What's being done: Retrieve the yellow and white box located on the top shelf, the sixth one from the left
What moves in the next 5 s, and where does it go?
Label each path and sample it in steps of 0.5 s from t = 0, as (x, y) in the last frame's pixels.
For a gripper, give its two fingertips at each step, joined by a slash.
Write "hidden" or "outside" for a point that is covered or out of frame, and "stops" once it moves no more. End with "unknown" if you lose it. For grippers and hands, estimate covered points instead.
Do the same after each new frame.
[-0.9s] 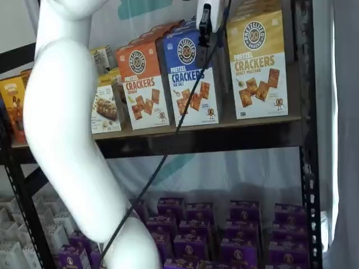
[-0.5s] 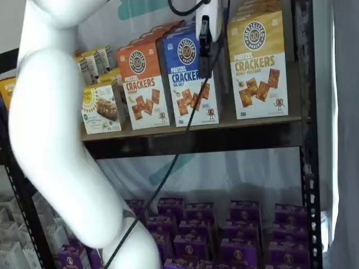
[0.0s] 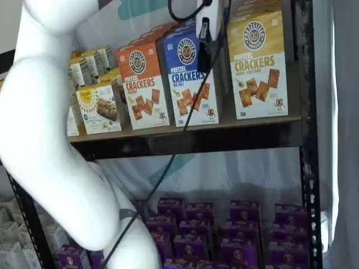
gripper: (205, 70)/(212, 47) (207, 49)/(216, 19) (223, 38)/(229, 4) (234, 36)/(238, 6) (241, 38)/(244, 10) (247, 41)/(249, 18) (250, 40)/(251, 21) (250, 39)/(250, 22) (250, 43)/(251, 26) stops

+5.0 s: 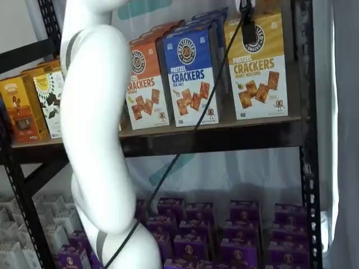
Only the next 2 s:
yellow and white pretzel crackers box: (256, 67) (257, 68) (257, 68) (251, 68) (246, 75)
gripper: (251, 40)/(251, 25) (251, 40)/(251, 26) (251, 39)/(251, 26) (246, 37)/(247, 24) (240, 43)/(241, 29)

